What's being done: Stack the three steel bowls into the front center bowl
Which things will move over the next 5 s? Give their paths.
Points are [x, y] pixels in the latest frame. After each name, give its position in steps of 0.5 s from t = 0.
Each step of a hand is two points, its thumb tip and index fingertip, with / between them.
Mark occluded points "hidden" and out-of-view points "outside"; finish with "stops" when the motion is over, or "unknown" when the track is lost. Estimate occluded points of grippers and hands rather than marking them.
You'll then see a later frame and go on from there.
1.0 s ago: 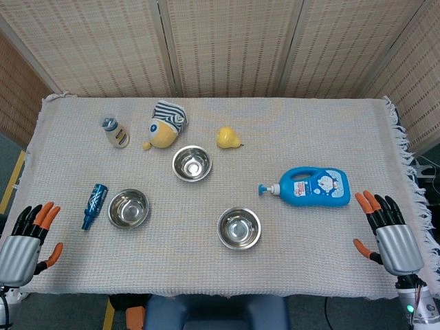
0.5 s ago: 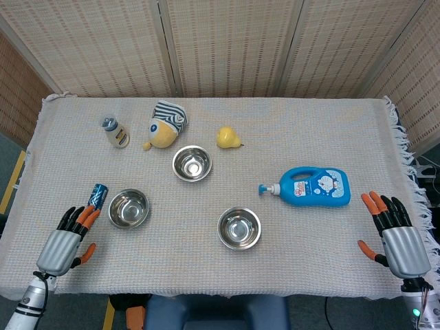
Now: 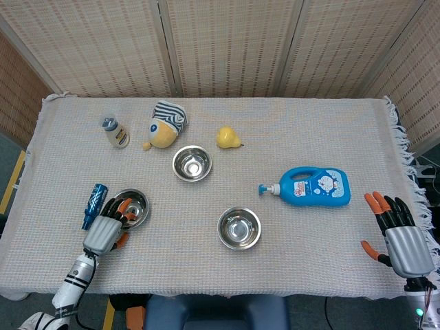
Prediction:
steel bowl: [129, 208] [147, 214] [211, 217] [234, 224] [246, 227] stops
steel bowl: [192, 164] [192, 164] [192, 164] [192, 164] [192, 164] [192, 164] [192, 164] [192, 164] [192, 164] [192, 165] [215, 176]
left robot hand: [126, 234]/[131, 199] [137, 224]/[145, 196] [202, 218]/[212, 199] [223, 223]/[233, 206] [233, 239]/[246, 214] [190, 238]/[202, 207] [140, 230]/[144, 198] [106, 227]/[106, 192] [92, 225]/[90, 190] [91, 223]/[87, 188] [98, 226]/[96, 191]
right robot hand: [362, 241]/[366, 195] [361, 243]/[364, 195] [361, 245]/[363, 197] [368, 243]/[373, 194] [370, 242]/[377, 193] [336, 228]/[334, 182] [265, 204]/[254, 170] [221, 188]/[210, 164] [201, 186]/[196, 163] [197, 179]/[193, 147] [224, 187]/[217, 156]

